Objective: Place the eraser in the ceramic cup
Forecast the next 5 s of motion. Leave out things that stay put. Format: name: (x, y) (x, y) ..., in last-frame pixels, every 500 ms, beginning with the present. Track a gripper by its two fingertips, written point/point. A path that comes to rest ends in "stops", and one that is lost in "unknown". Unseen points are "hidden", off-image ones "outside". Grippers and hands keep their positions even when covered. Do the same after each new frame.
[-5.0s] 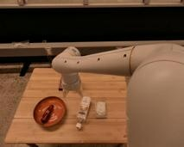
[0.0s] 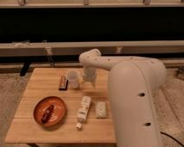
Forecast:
robot's right gripper: (80, 86)/(94, 88) (81, 86)/(95, 88) (80, 87)/(94, 88) (81, 87)/(95, 88) (80, 87)/(94, 88) (79, 87)/(93, 88) (79, 87)/(93, 88) (78, 86)/(92, 87) (83, 87)/(97, 88) (86, 89)/(101, 91) (92, 96)/(108, 97)

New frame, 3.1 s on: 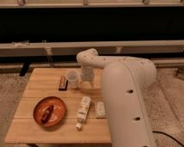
white rectangular eraser: (101, 110) (101, 110) (101, 110) (101, 110) (101, 110) (100, 107) (100, 104) (100, 102) (99, 99) (99, 97) (98, 94)
robot's right gripper: (79, 87)/(93, 88) (78, 87)/(92, 87) (84, 87)/(98, 88) (88, 90)/(103, 92) (93, 97)/(108, 98) (94, 103)/(110, 104) (94, 108)/(109, 109) (94, 110)/(107, 111) (100, 109)/(102, 110) (101, 107)/(102, 107) (101, 105)/(102, 105)

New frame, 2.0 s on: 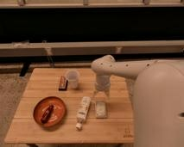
white rectangular eraser: (101, 110) (100, 107) (100, 104) (100, 102) (99, 99) (99, 97) (98, 94) (98, 92) (97, 89) (97, 86) (97, 84)
robot's right gripper: (93, 97)/(108, 98) (94, 103)/(110, 104) (94, 108)/(109, 109) (94, 110)/(107, 111) (100, 109)/(102, 110) (101, 107)/(102, 107) (101, 105)/(102, 105) (101, 102)/(102, 102) (100, 95)/(102, 95) (97, 88)/(99, 88) (94, 84)/(95, 84)

